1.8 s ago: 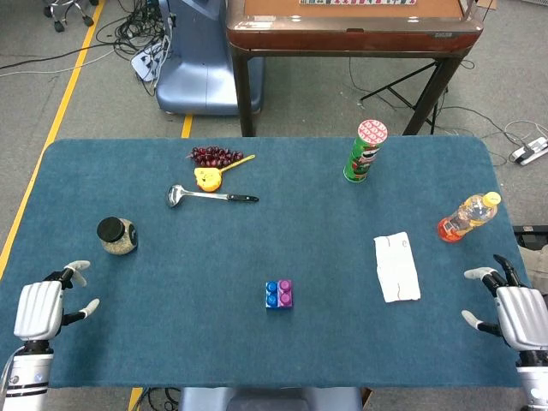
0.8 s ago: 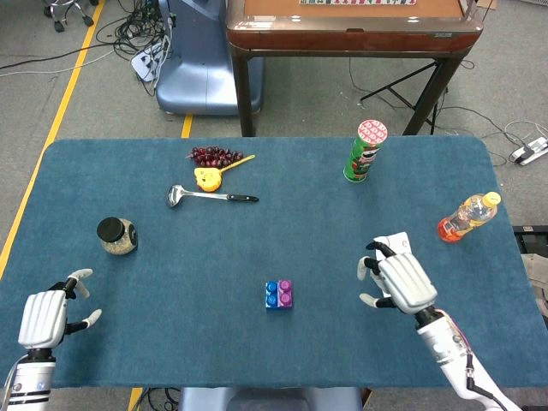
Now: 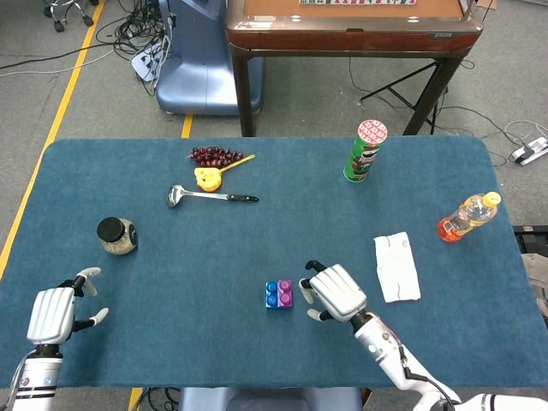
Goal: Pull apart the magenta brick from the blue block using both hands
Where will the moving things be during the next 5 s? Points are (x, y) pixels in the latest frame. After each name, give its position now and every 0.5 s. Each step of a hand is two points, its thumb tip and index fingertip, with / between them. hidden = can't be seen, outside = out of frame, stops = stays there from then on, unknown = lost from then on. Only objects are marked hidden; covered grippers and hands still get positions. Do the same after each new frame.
blue block: (277, 295) (277, 295) (277, 295) (277, 294) (279, 288) (281, 285) stops
magenta brick: (285, 293) (285, 293) (285, 293) (285, 291) (286, 284) (287, 279) stops
left robot hand: (107, 310)/(99, 271) (108, 312)/(100, 273) (110, 314)/(103, 276) (111, 315)/(105, 278) (113, 316)/(107, 282) (115, 317)/(110, 285) (118, 317)/(114, 285) stops
right robot hand: (309, 312)/(310, 301) (295, 313)/(293, 303) (290, 312)/(286, 301) (288, 308)/(279, 286) (292, 298)/(281, 272) (297, 293)/(286, 266) (311, 294)/(292, 256) (309, 289)/(280, 247) (301, 287)/(268, 248) (303, 291)/(270, 254) (304, 294)/(272, 259)

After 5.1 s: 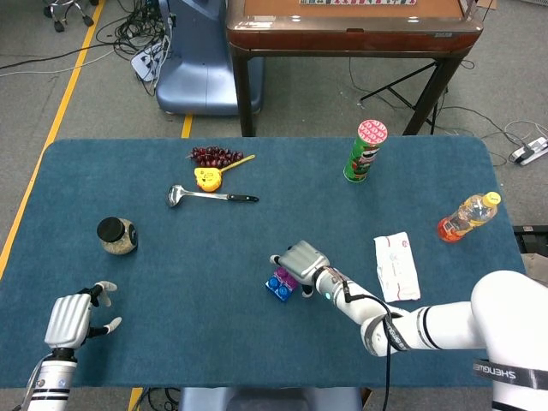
blue block: (282, 284) (282, 284) (282, 284) (283, 287) (283, 287) (289, 279) (298, 251) (294, 229) (272, 216) (255, 218) (245, 221)
magenta brick: (287, 277) (287, 277) (287, 277) (289, 281) (288, 280) (295, 272) (308, 245) (306, 224) (285, 212) (268, 213) (258, 216)
left robot hand: (121, 319)/(116, 288) (121, 319)/(116, 288) (121, 320)/(116, 289) (122, 320)/(117, 289) (122, 319)/(117, 289) (125, 312)/(121, 279) (149, 279)/(142, 241) (191, 254)/(185, 207) (223, 248)/(213, 192) (235, 244)/(226, 198) (236, 241)/(226, 198)
right robot hand: (304, 295)/(272, 260) (302, 294)/(272, 261) (301, 293)/(274, 265) (300, 292)/(276, 268) (299, 292)/(276, 267) (304, 286)/(283, 259) (313, 260)/(301, 229) (310, 241)/(299, 209) (289, 230)/(279, 197) (272, 230)/(261, 197) (261, 234)/(251, 200)

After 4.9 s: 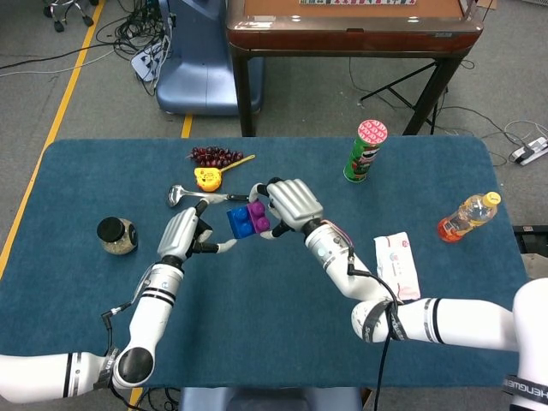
blue block: (246, 221) (241, 219) (238, 221) (234, 223) (233, 222) (233, 223) (234, 224) (235, 229) (235, 253) (239, 273) (259, 279)
magenta brick: (259, 217) (253, 215) (250, 217) (247, 218) (247, 218) (247, 219) (247, 219) (253, 217) (276, 231) (293, 252) (291, 262)
left robot hand: (235, 241)/(226, 198) (237, 243)/(227, 198) (236, 243)/(227, 198) (235, 242)/(227, 199) (235, 240)/(226, 204) (235, 241)/(226, 207) (237, 242)/(227, 208) (236, 248)/(227, 215) (233, 270)/(229, 238) (223, 290)/(223, 244) (190, 286)/(188, 230)
right robot hand: (262, 235)/(252, 200) (258, 232)/(247, 199) (254, 234)/(243, 201) (251, 235)/(240, 202) (250, 235)/(239, 202) (250, 236)/(239, 203) (250, 236)/(240, 202) (256, 234)/(246, 200) (279, 248)/(269, 215) (303, 267)/(287, 222) (340, 267)/(324, 216)

